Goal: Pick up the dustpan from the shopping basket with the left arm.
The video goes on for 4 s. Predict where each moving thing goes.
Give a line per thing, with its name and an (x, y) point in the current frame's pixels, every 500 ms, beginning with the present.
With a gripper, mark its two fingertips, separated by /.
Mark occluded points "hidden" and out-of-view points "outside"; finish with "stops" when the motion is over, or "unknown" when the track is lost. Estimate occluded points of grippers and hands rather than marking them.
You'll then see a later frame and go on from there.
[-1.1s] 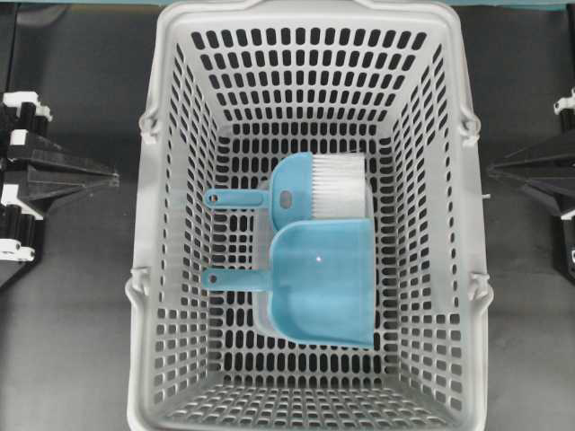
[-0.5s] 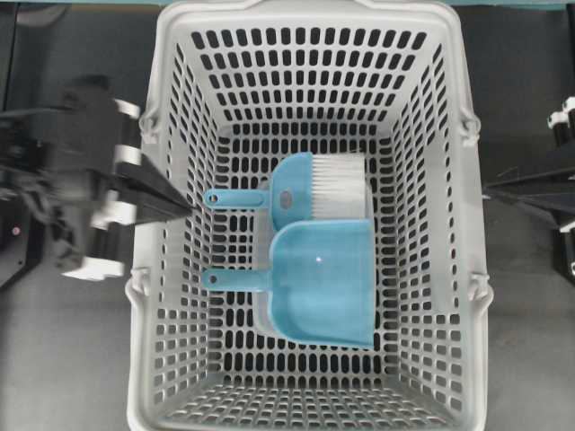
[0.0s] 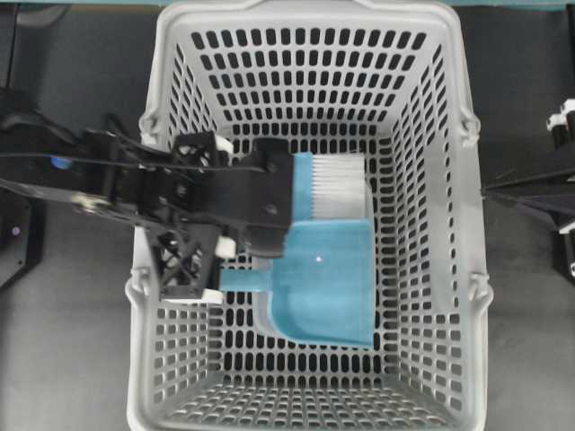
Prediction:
blue dustpan: (311, 282) (311, 282) (312, 283) (316, 274) (321, 250) (327, 225) (330, 211) stops
robot's left gripper: (245, 235)/(244, 249) (254, 238)/(247, 304) (259, 267)/(257, 291) (278, 258)/(276, 285) (268, 205)/(266, 236) (265, 210)/(265, 240) (269, 205)/(269, 235) stops

